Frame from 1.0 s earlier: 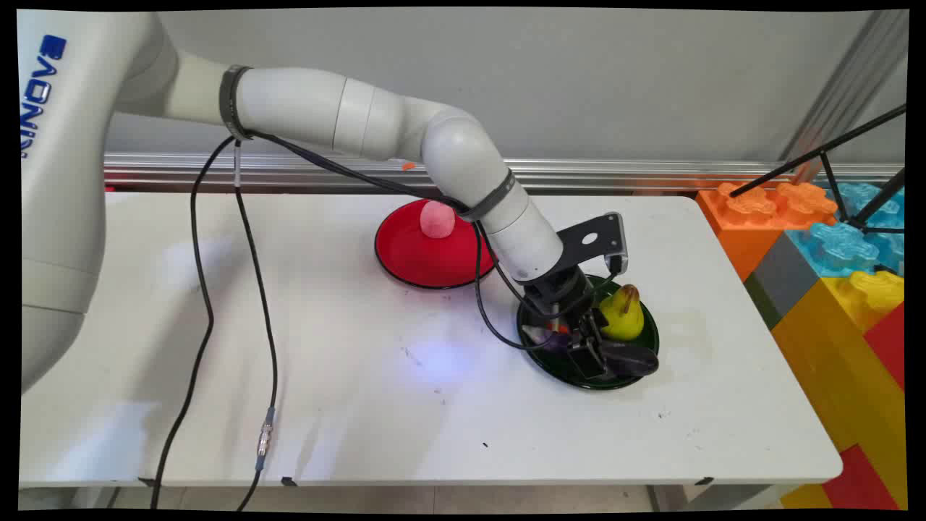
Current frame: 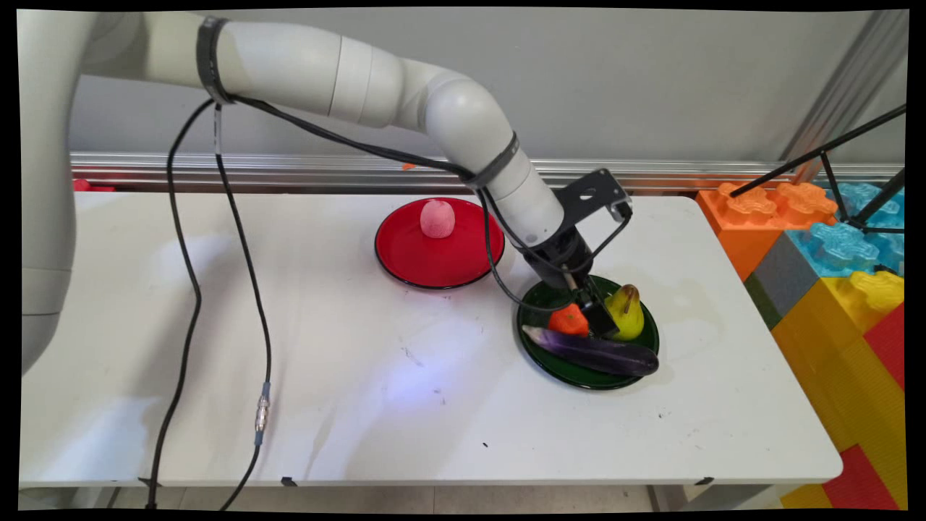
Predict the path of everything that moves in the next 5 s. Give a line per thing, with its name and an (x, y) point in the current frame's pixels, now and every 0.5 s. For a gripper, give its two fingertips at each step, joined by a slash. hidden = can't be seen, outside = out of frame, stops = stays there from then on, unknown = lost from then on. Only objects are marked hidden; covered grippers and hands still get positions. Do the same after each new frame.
orange toy fruit: (569, 321) (569, 321) (568, 322) (567, 323) (566, 323) (567, 323) (575, 308) (575, 290) (550, 277) (502, 292) (473, 306)
black two-finger gripper: (611, 334)/(580, 302) (604, 327)/(569, 298) (598, 329)/(559, 303) (593, 334)/(553, 309) (590, 331)/(551, 310) (584, 329)/(558, 314) (590, 313)/(566, 300) (589, 295)/(567, 282) (561, 285)/(546, 268) (507, 304)/(499, 281) (473, 319)/(470, 292)

